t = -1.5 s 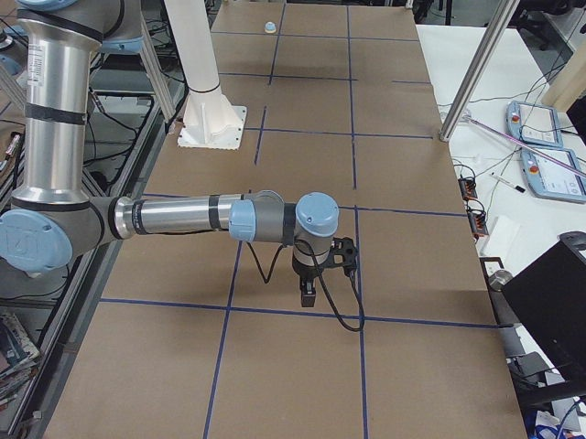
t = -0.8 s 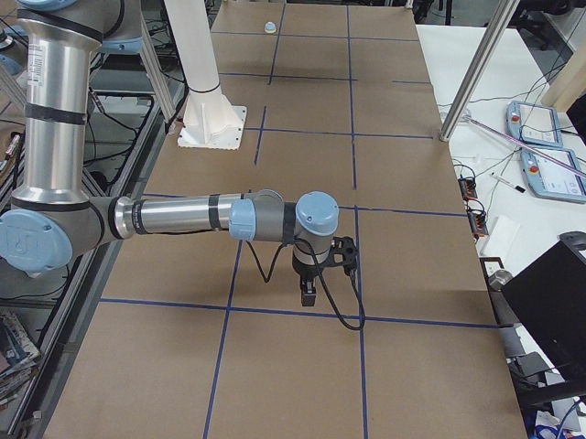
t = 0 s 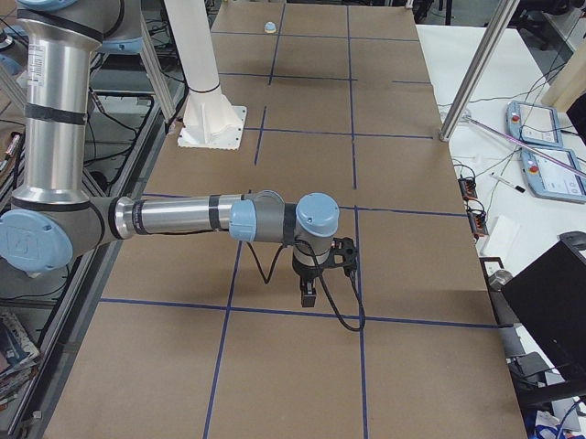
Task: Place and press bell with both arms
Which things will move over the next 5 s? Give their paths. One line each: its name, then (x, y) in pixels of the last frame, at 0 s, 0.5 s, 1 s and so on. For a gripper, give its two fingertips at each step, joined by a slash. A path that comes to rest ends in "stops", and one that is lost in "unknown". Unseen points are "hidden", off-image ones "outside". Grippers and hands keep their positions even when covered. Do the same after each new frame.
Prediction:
small blue and white bell: (270, 27) (270, 27) (270, 27) (270, 27) (270, 27) (270, 27) (279, 26) (293, 23) (318, 30) (328, 49) (331, 75)
left gripper: outside outside outside (271, 27)/(271, 23) (270, 28)/(271, 24) (269, 29)/(271, 25) (278, 28)/(280, 24) (290, 26)/(294, 22) (316, 32)/(318, 28) (327, 51)/(329, 47) (333, 77)/(333, 73)

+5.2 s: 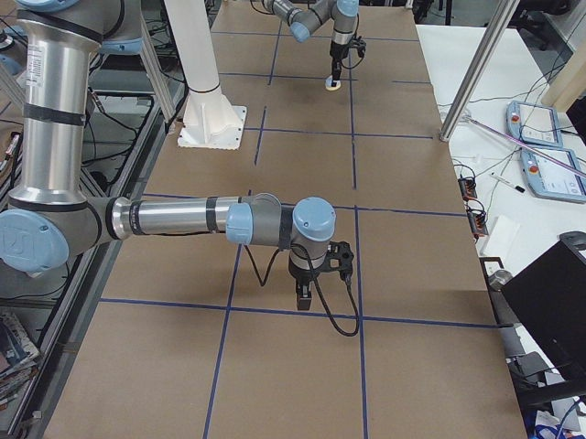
small blue and white bell: (332, 83) (333, 109) (333, 126) (334, 127) (335, 128) (335, 128) hidden (335, 128) stops
left gripper: (334, 86)/(334, 81) (335, 112)/(335, 107) (336, 127)/(336, 121) (340, 117)/(340, 112) (344, 107)/(344, 103) (344, 86)/(345, 83) (339, 43)/(339, 40) outside outside outside outside
right gripper: (303, 310)/(303, 306) (304, 310)/(304, 306) (305, 308)/(305, 304) (308, 305)/(308, 301) (311, 301)/(311, 298) (318, 281)/(319, 278) (333, 227)/(335, 225) (340, 175)/(342, 173) (337, 147)/(339, 145) (339, 128)/(340, 127) (341, 116)/(341, 115)

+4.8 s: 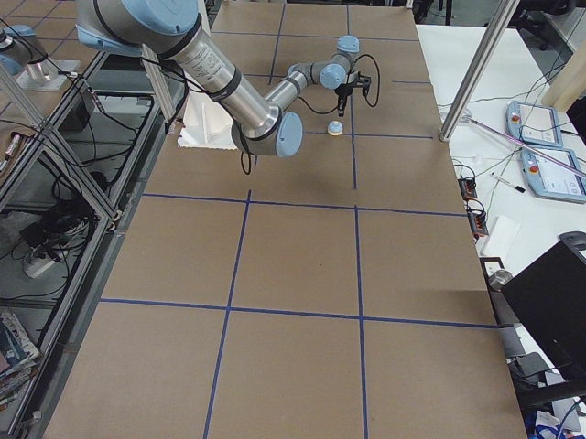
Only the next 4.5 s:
right gripper: (341, 116)/(342, 115) (340, 115)/(341, 114) (340, 114)/(341, 113) (344, 125)/(345, 124) (356, 160)/(358, 158) (368, 195)/(371, 193) (356, 223)/(359, 220) (332, 247)/(334, 244) (309, 271)/(309, 268) (306, 273)/(307, 270)

